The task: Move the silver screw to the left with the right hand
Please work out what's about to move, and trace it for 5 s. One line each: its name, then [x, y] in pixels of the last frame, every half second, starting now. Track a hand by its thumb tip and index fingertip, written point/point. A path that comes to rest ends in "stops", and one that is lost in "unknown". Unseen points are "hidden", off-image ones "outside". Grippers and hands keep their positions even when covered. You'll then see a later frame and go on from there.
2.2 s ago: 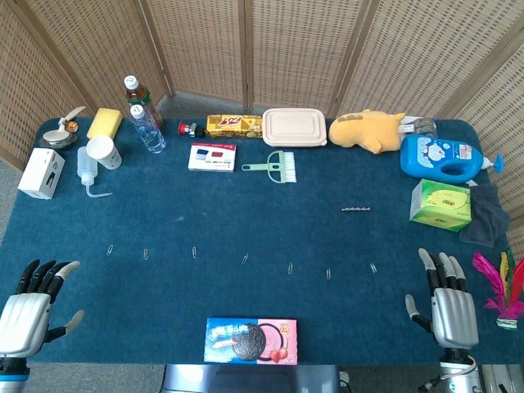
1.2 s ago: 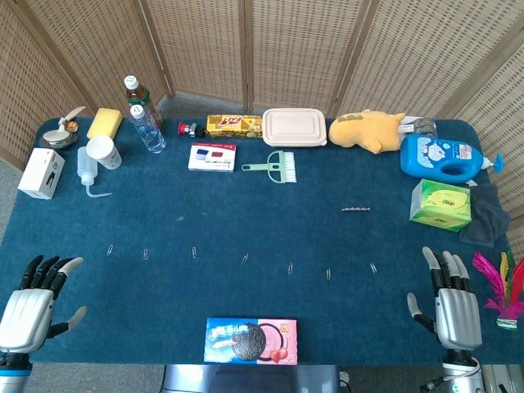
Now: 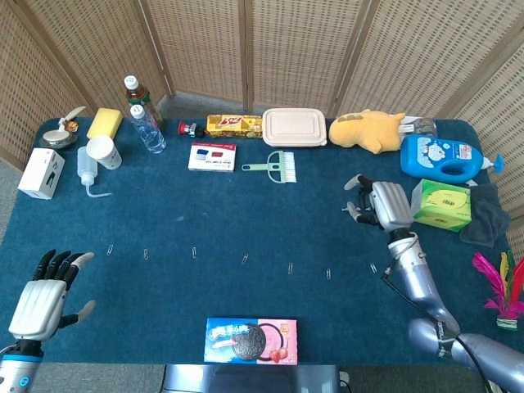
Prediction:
right robot hand: [349, 204]/[346, 188] [344, 209]/[341, 196] [342, 214]/[340, 200] [337, 214]/[338, 207] [337, 213]/[337, 204] [338, 210]/[338, 203] [340, 210]/[341, 204] [342, 211]/[342, 205] [343, 211]/[343, 205] stops

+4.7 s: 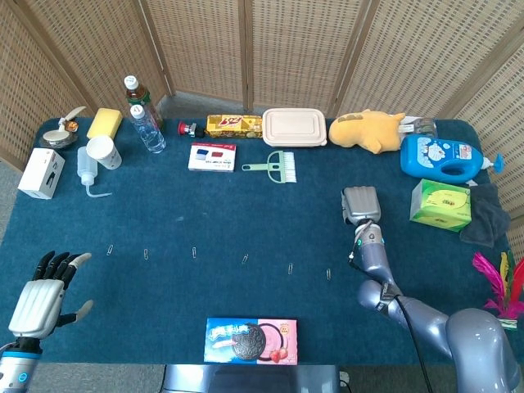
silver screw: hidden [357, 209] [357, 209] [357, 209] [355, 209] [347, 212] [334, 229] [318, 246] [321, 259] [323, 266] [321, 258]
right robot hand: [345, 211]/[345, 205] [349, 210]/[348, 205] [349, 210]/[348, 205] [349, 211]/[349, 206] [347, 212]/[347, 207] [339, 214]/[340, 208] [326, 229]/[326, 223] [310, 246]/[310, 240] [313, 259]/[313, 252] [315, 266]/[315, 259] [313, 258]/[313, 251]

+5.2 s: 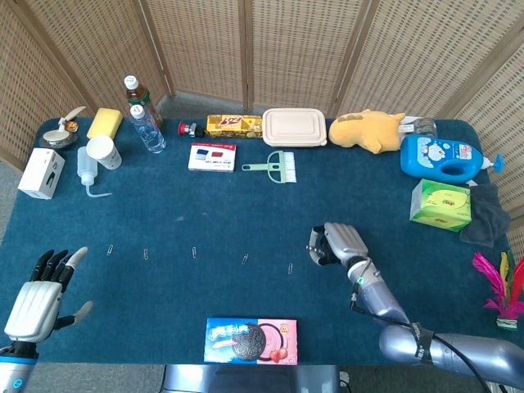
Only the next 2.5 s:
silver screw: [320, 252] [331, 221] [323, 212] [314, 207] [306, 205] [305, 205]
left robot hand: [91, 302]/[86, 248] [87, 307]/[80, 252] [87, 309]/[81, 254] [88, 310]/[83, 255] [90, 310]/[85, 255] [86, 311]/[80, 257]
right robot hand: [312, 251]/[312, 245] [323, 220]/[323, 214] [315, 212]/[315, 206] [322, 210]/[324, 191] [340, 212]/[346, 172] [382, 255]/[390, 212]

